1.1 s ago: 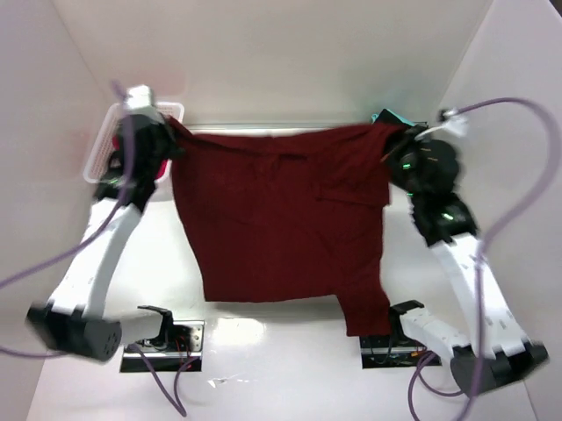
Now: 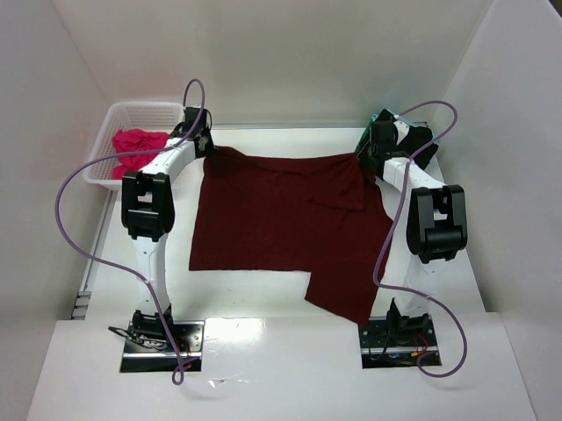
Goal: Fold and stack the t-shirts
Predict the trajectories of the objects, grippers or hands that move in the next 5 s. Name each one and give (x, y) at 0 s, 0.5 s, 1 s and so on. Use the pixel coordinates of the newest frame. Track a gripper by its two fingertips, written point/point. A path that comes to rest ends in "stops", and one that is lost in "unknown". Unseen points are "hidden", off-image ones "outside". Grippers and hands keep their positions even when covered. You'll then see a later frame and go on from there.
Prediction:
dark red t-shirt: (294, 224) (296, 219) (296, 218) (296, 218) (296, 218) (296, 218) (296, 218) (296, 218) (296, 217) (293, 208) (286, 197)
robot's left gripper: (208, 152)/(208, 152) (204, 152)/(204, 152) (207, 154)/(207, 154) (208, 154)/(208, 154) (207, 157)/(207, 157) (205, 158)/(205, 158) (206, 158)/(206, 158) (206, 158)/(206, 158) (204, 158)/(204, 158) (198, 145)/(198, 145) (195, 134)/(195, 134)
robot's right gripper: (366, 156)/(366, 156) (361, 145)/(370, 151) (348, 162)/(368, 173) (345, 181)/(364, 191) (344, 186)/(362, 195) (346, 187)/(364, 196) (349, 187)/(362, 193) (355, 190)/(358, 192) (358, 179)/(358, 179) (365, 116)/(365, 116) (360, 102)/(360, 102)

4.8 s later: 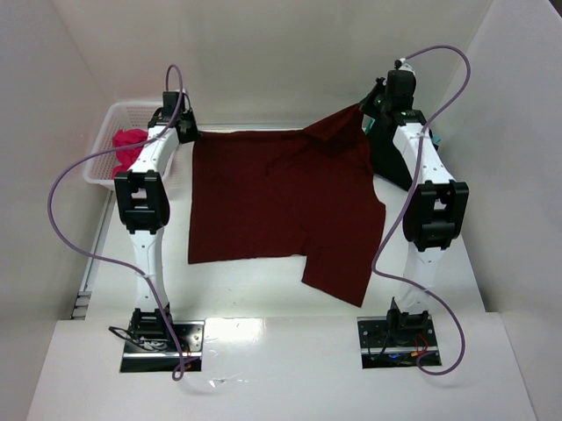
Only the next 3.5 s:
dark red t-shirt: (289, 200) (280, 194) (280, 208) (279, 215) (279, 219) (279, 216) (276, 204) (276, 198)
robot's left gripper: (195, 138)/(195, 138) (191, 125)/(191, 125) (190, 155)/(190, 155) (183, 164)/(183, 164) (185, 187)/(185, 187) (182, 168)/(182, 168) (181, 141)/(181, 141) (185, 138)/(185, 138)
robot's right gripper: (361, 103)/(361, 103) (359, 102)/(359, 102) (360, 139)/(360, 139) (360, 171)/(360, 171) (356, 189)/(356, 189) (357, 167)/(357, 167) (352, 119)/(352, 119) (344, 103)/(344, 103)

